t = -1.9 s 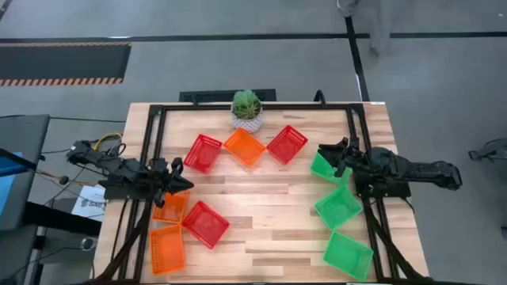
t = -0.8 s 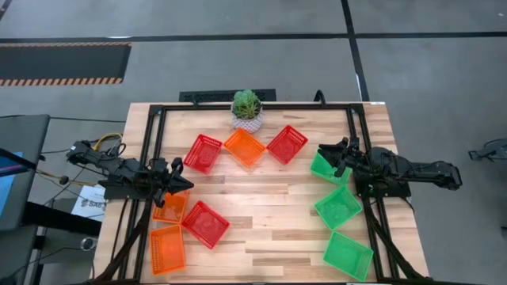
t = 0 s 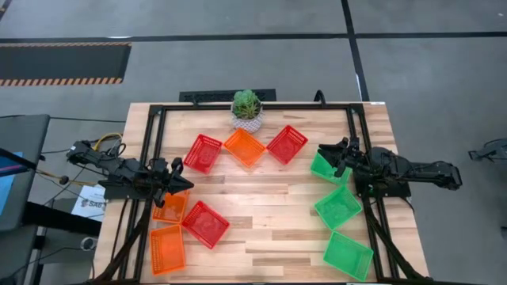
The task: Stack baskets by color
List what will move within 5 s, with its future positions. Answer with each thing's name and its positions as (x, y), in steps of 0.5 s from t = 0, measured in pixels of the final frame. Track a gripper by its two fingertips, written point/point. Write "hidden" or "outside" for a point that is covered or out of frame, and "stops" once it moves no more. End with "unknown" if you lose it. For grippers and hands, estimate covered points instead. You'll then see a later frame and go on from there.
robot's left gripper: (193, 187)/(193, 187) (194, 184)/(194, 184) (194, 183)/(194, 183) (195, 174)/(195, 174) (195, 171)/(195, 171) (196, 171)/(196, 171) (193, 156)/(193, 156) (191, 153)/(191, 153) (186, 146)/(185, 147) (169, 126)/(165, 131) (167, 113)/(166, 121)
robot's right gripper: (318, 150)/(319, 146) (318, 150)/(319, 146) (318, 150)/(319, 146) (318, 149)/(319, 145) (319, 148)/(319, 146) (319, 148)/(319, 146) (319, 149)/(319, 146) (318, 149)/(318, 147) (328, 138)/(326, 136) (352, 117)/(351, 110) (336, 110)/(344, 102)

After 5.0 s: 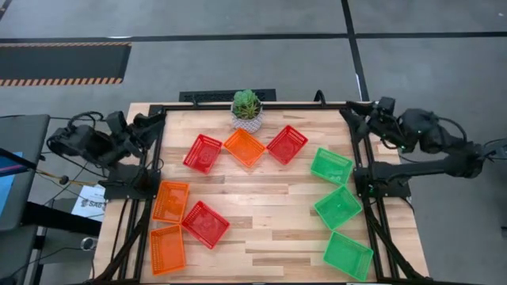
robot's left gripper: (167, 114)/(166, 122) (171, 119)/(174, 124) (191, 139)/(195, 145) (204, 146)/(208, 150) (200, 140)/(203, 141) (203, 139)/(207, 140) (205, 144)/(210, 147) stops
robot's right gripper: (337, 110)/(344, 103) (325, 126)/(334, 117) (332, 169)/(339, 159) (338, 187)/(347, 178) (336, 200)/(346, 190) (331, 202)/(343, 195) (318, 192)/(329, 185) (324, 198)/(336, 191) (326, 195)/(337, 188) (320, 209)/(330, 202) (318, 217)/(328, 209)

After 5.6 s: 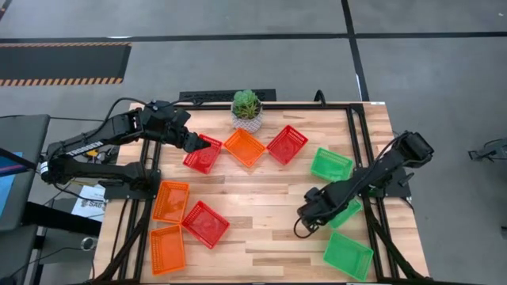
green plastic basket: (337, 207) (335, 186) (333, 166) (334, 163) (335, 164) (334, 165) stops
robot's right gripper: (323, 220)/(324, 219) (315, 205)/(315, 205) (322, 149)/(322, 149) (319, 156)/(319, 156) (320, 158)/(321, 158) (317, 159)/(319, 159) (315, 160)/(321, 161) (313, 188)/(326, 185) (343, 243)/(352, 233) stops

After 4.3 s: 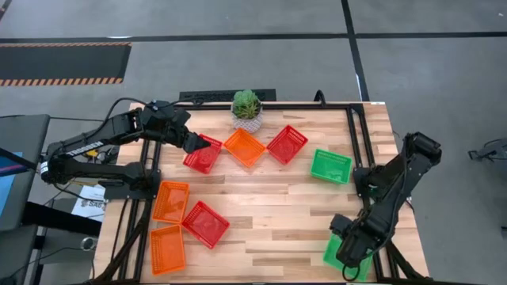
green plastic basket: (348, 256) (347, 256) (345, 256) (319, 202) (328, 178) (335, 159) (335, 162) stops
robot's right gripper: (348, 248)/(355, 236) (346, 245)/(353, 235) (346, 244)/(347, 243) (325, 188)/(325, 187) (341, 143)/(341, 143) (334, 145)/(334, 144) (334, 148)/(334, 147) (334, 152)/(335, 151) (333, 154)/(333, 151) (329, 149)/(333, 139) (327, 150)/(332, 140)

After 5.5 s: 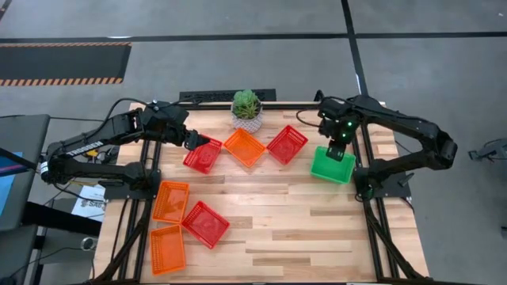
orange plastic basket: (171, 202) (171, 202) (171, 202) (171, 202) (171, 202) (171, 202) (171, 202) (171, 202) (173, 202) (206, 197) (244, 194)
red plastic basket: (206, 224) (206, 224) (206, 224) (206, 224) (206, 224) (206, 224) (206, 224) (206, 224) (207, 225) (227, 238) (238, 246)
robot's left gripper: (201, 137)/(209, 140) (201, 137)/(209, 140) (200, 137)/(208, 141) (200, 140)/(208, 143) (198, 145)/(206, 148) (192, 150)/(201, 153) (181, 174)/(192, 179) (181, 191)/(195, 196) (183, 197)/(195, 199) (209, 205)/(215, 205) (257, 190)/(260, 190)
robot's right gripper: (332, 153)/(333, 151) (329, 152)/(329, 152) (332, 154)/(333, 154) (302, 142)/(303, 140) (261, 159)/(263, 151) (242, 169)/(243, 162) (242, 167)/(243, 159) (252, 167)/(252, 159) (263, 170)/(263, 162) (268, 170)/(267, 162) (277, 163)/(276, 156)

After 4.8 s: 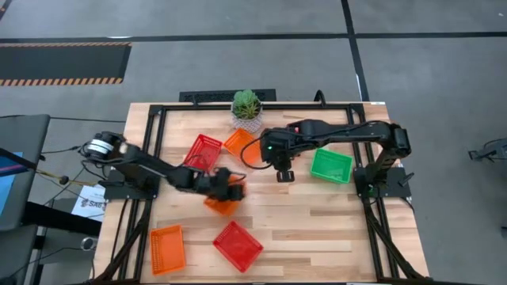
orange plastic basket: (225, 195) (263, 194) (267, 196) (267, 197) (267, 198) (262, 182) (247, 140) (246, 142) (246, 145) (246, 147) (246, 150)
robot's left gripper: (242, 195)/(245, 195) (268, 187)/(271, 189) (231, 186)/(236, 191) (206, 163)/(212, 167) (201, 163)/(207, 166) (199, 163)/(205, 167) (197, 159)/(203, 163) stops
robot's right gripper: (273, 166)/(272, 159) (288, 162)/(288, 152) (268, 171)/(267, 158) (258, 188)/(251, 177) (264, 191)/(258, 183) (265, 178)/(265, 178) (259, 130)/(259, 130) (253, 141)/(254, 140) (253, 140)/(254, 139) (256, 143)/(256, 142) (255, 144)/(257, 140)

